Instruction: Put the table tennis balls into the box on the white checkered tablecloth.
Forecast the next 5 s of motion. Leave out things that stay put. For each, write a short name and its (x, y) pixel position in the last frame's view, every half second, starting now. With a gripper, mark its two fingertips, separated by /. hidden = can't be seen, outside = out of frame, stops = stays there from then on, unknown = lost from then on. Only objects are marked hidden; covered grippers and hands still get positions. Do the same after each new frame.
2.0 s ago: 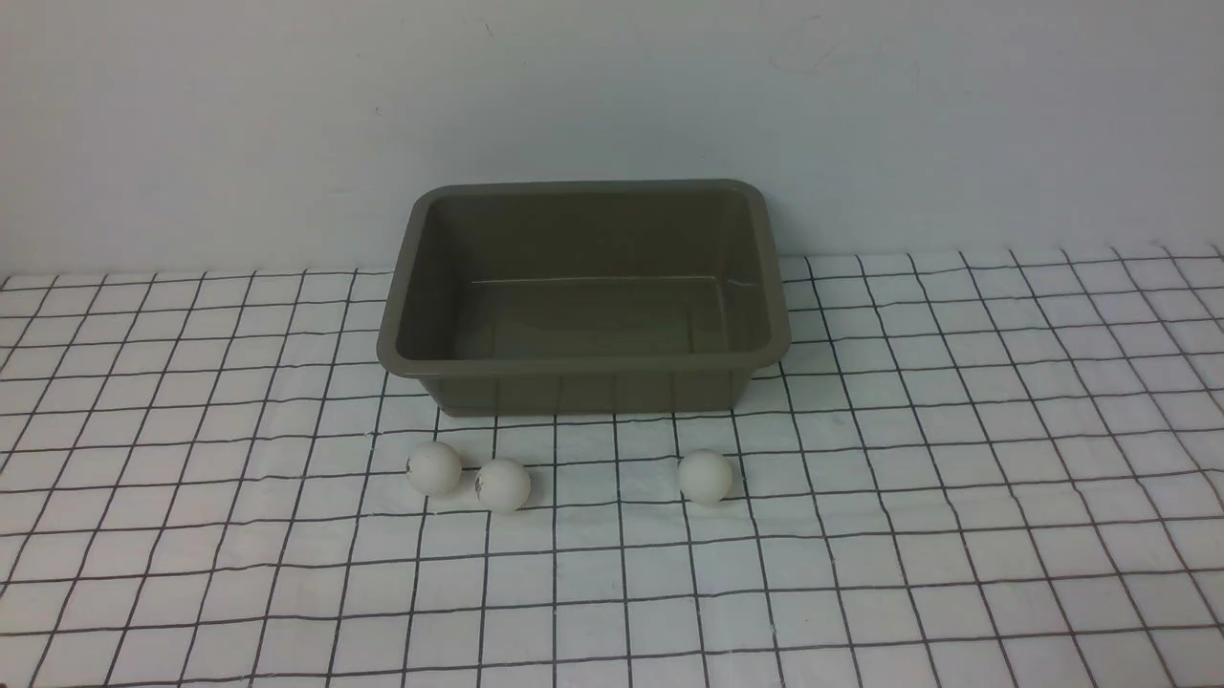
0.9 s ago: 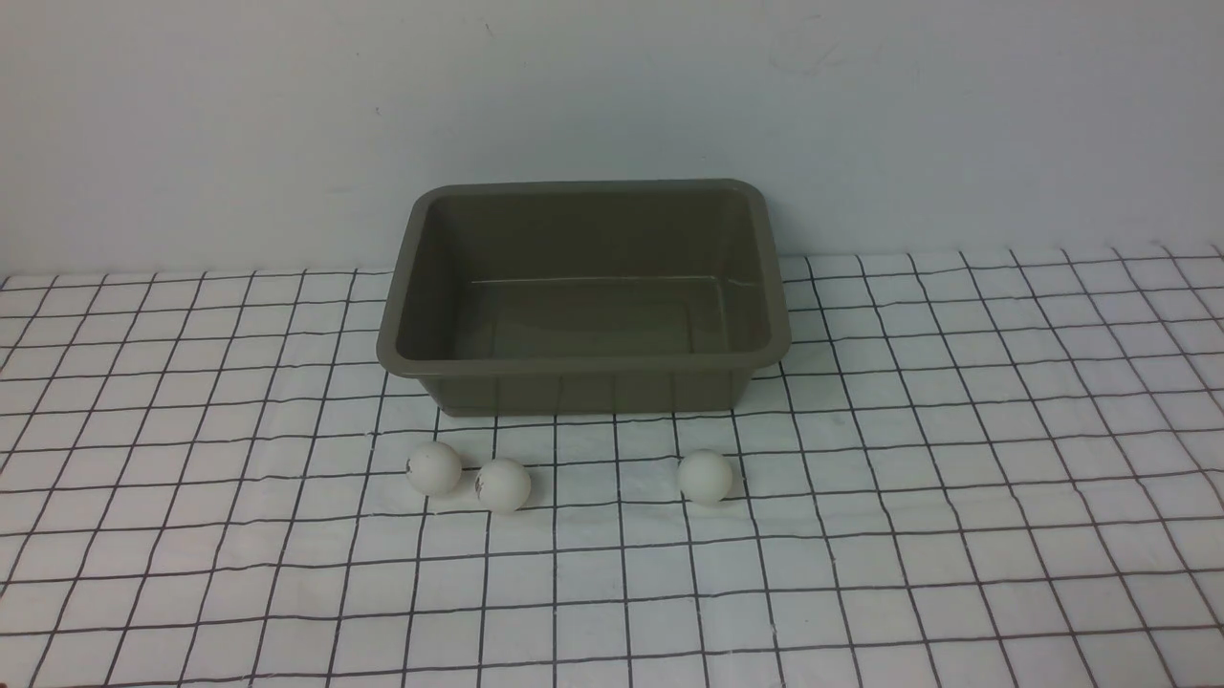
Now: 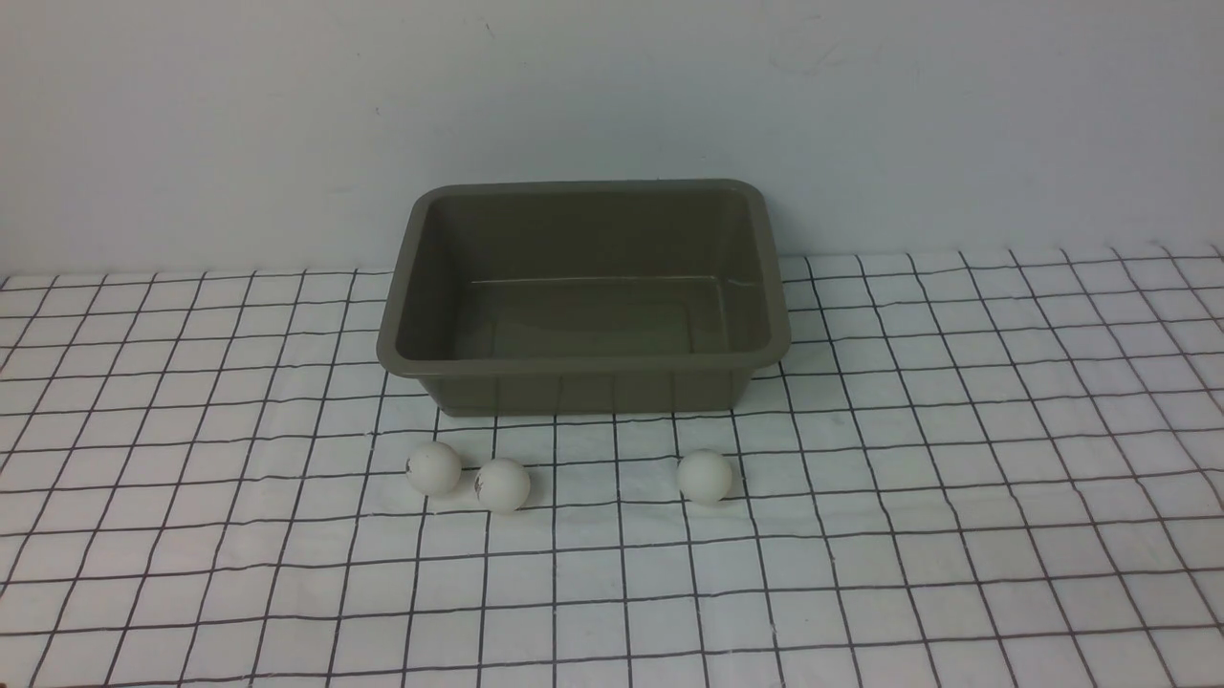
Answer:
robot's left gripper: outside outside outside outside/(23, 586) outside (6, 556)/(106, 552) (190, 505)/(268, 538) (197, 501)/(274, 531) (202, 516)/(278, 549) (207, 524)/(282, 558) (207, 524)/(282, 558)
robot's right gripper: outside outside outside outside outside (1063, 679)/(1129, 613) (973, 523)/(1023, 471) (775, 539)/(823, 494) (712, 486)/(762, 454) (691, 494)/(739, 465) (696, 486)/(736, 463)

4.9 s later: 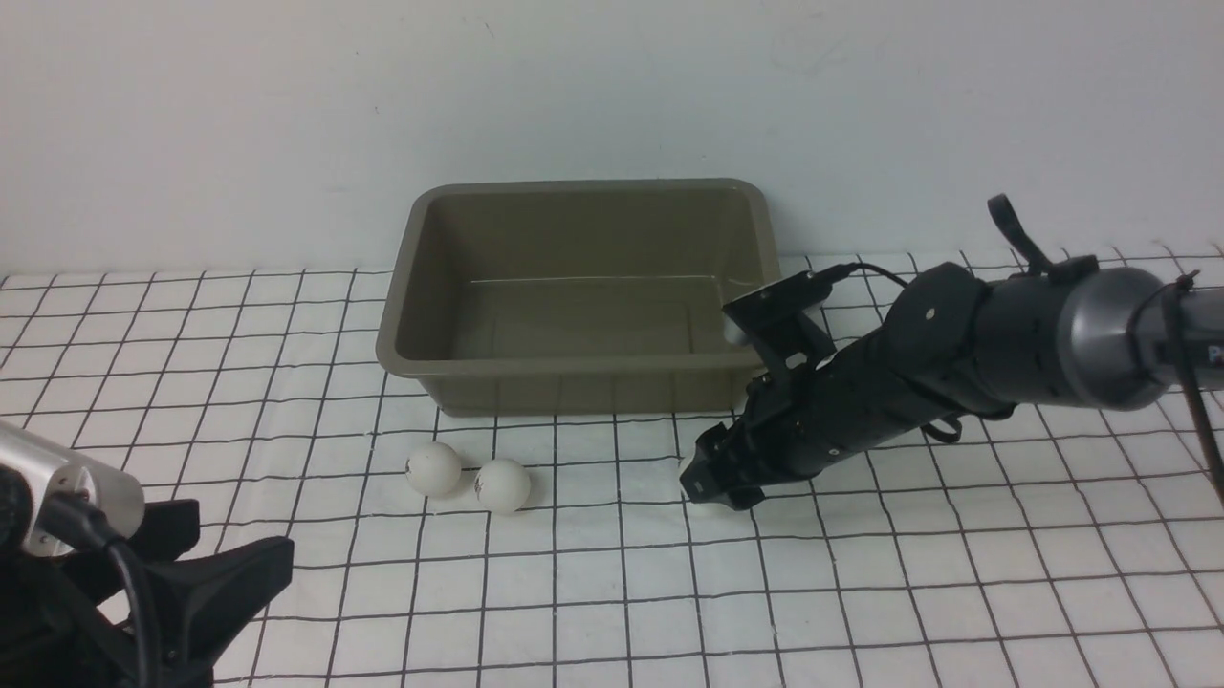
white table tennis ball: (706, 478) hidden hidden hidden (713, 415) (667, 258) (687, 334) (669, 285) (641, 282) (624, 282) (634, 283)
robot's left gripper: (207, 524)/(282, 558) (207, 524)/(282, 558) (215, 536)/(288, 571) (215, 537)/(287, 571) (215, 537)/(287, 571) (222, 533)/(293, 564) (235, 534)/(304, 563) (306, 448)/(363, 469) (350, 380)/(405, 400) (383, 401)/(434, 423) (415, 476)/(458, 497)
robot's right gripper: (694, 489)/(738, 463) (692, 484)/(721, 466) (675, 500)/(720, 473) (675, 492)/(715, 469) (686, 477)/(715, 454) (656, 270)/(688, 246) (679, 227)/(737, 186) (660, 21)/outside outside outside outside

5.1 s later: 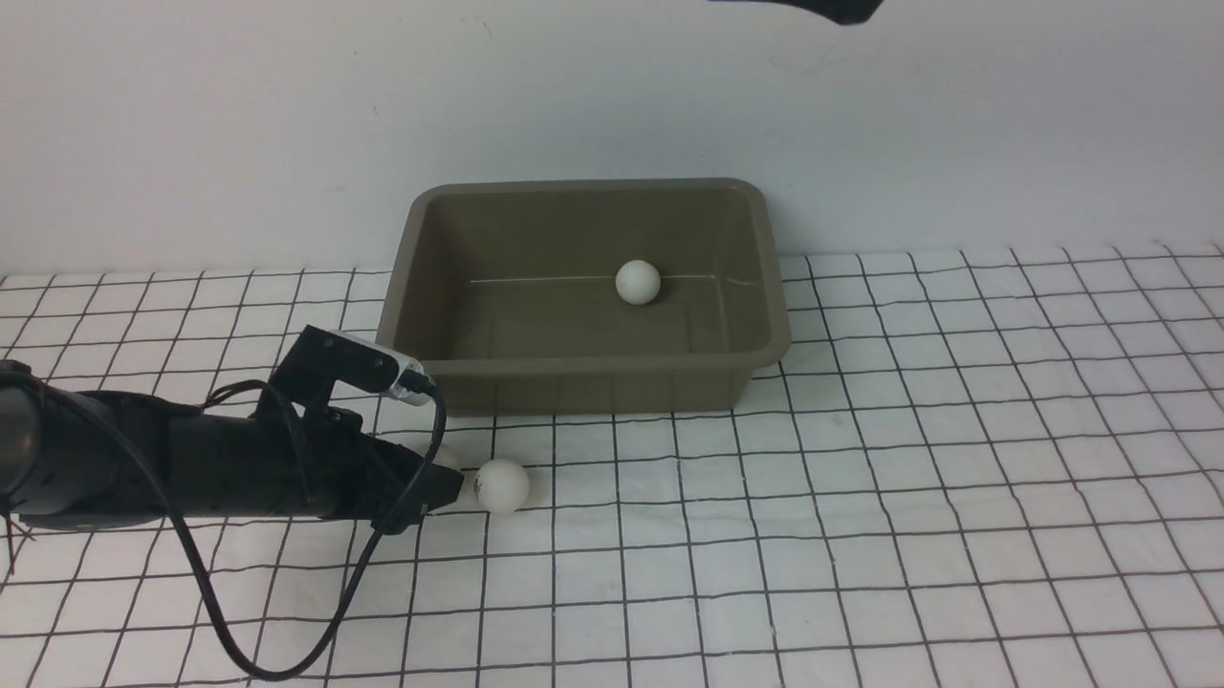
white table tennis ball: (434, 468) (453, 462) (440, 399) (449, 241) (534, 348) (613, 326) (683, 308) (701, 306) stops
white table tennis ball: (503, 485) (507, 485) (503, 485) (503, 485) (503, 485) hidden hidden hidden hidden hidden (530, 461)
robot's left gripper: (422, 479)/(455, 496) (407, 419)/(441, 439) (428, 271)/(462, 292) (451, 269)/(494, 286) (435, 381)/(478, 410) (463, 442)/(521, 460) (500, 453)/(556, 471) (504, 468)/(560, 484) (509, 500)/(557, 512) (554, 488)/(555, 489) (587, 433)/(587, 433)

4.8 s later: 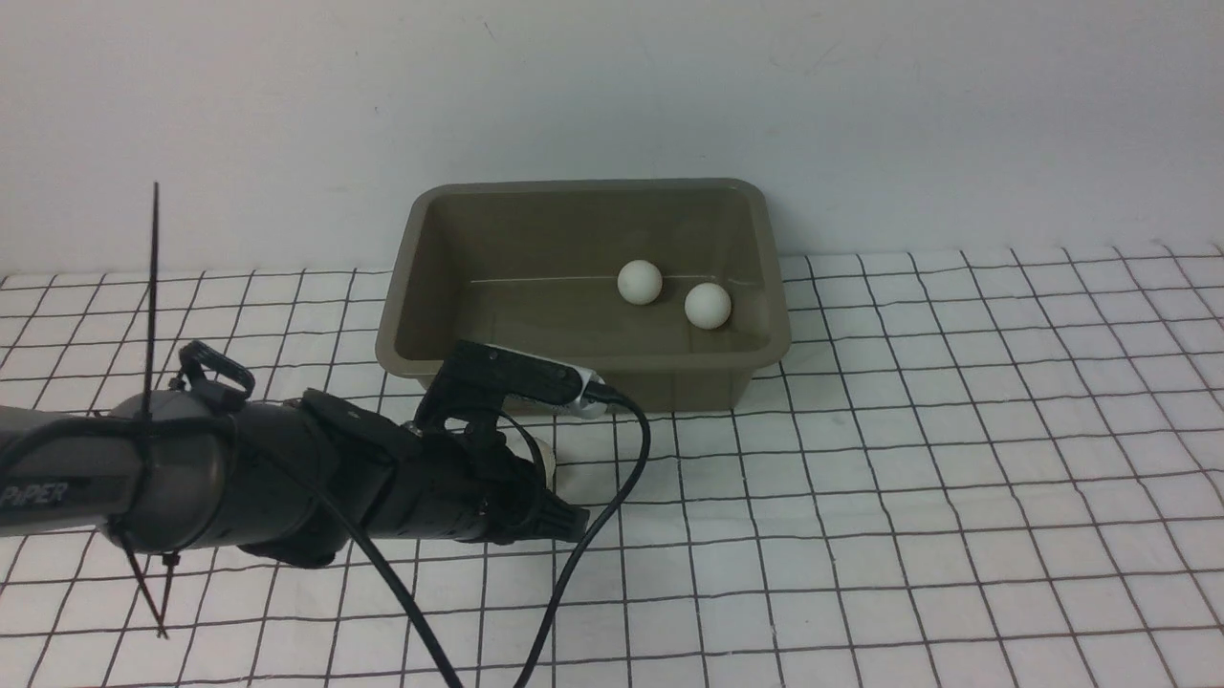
white table tennis ball: (530, 461) hidden hidden hidden hidden hidden hidden (570, 254) (527, 318) (512, 334) (521, 333)
robot's left gripper: (573, 432)/(573, 432) (584, 445)/(609, 459) (529, 429)/(589, 456) (504, 468)/(551, 488) (520, 435)/(567, 451) (507, 452)/(553, 468) (520, 449)/(558, 461) (582, 354)/(619, 374) (515, 257)/(554, 266) (389, 140)/(433, 160) (333, 45)/(384, 69)

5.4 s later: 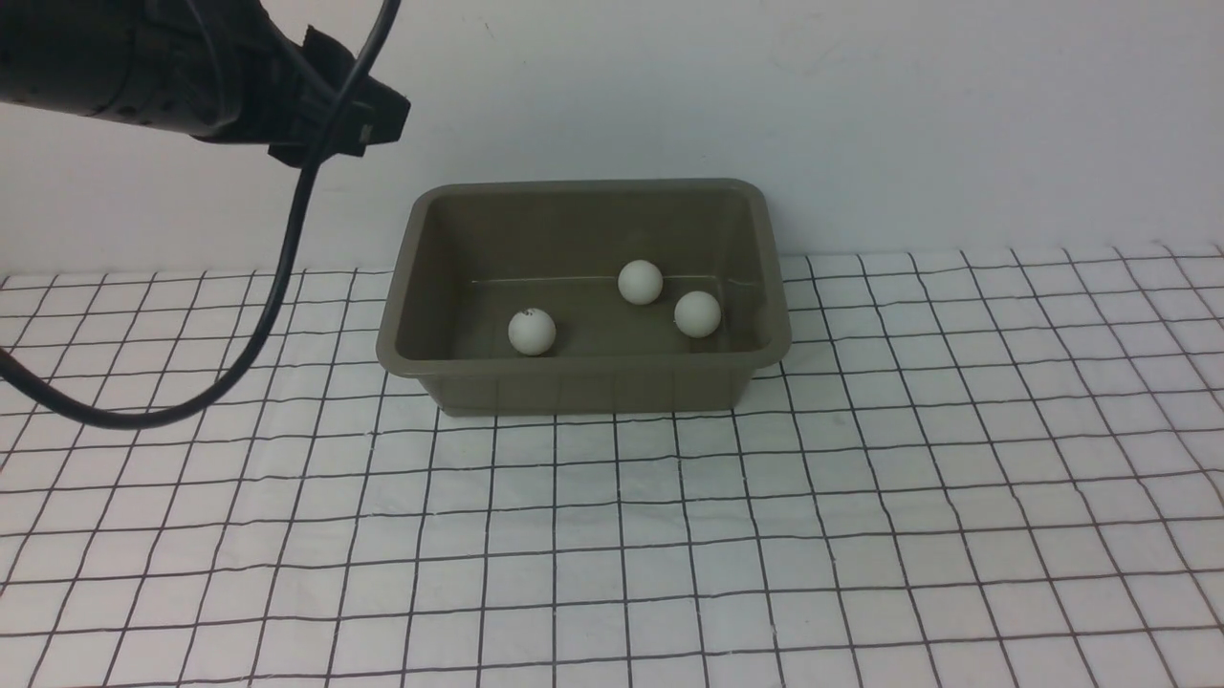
white table tennis ball: (532, 331) (560, 336) (582, 348) (598, 357) (597, 355) (590, 349) (578, 346) stops
robot's left gripper: (353, 96)/(400, 120) (363, 98)/(411, 121) (364, 100)/(411, 123) (368, 111)/(413, 134) (390, 100)/(433, 119) outside/(513, 0) outside outside outside outside/(10, 646) outside
robot's right gripper: outside (1200, 565)/outside (1196, 578)/outside outside outside outside stops

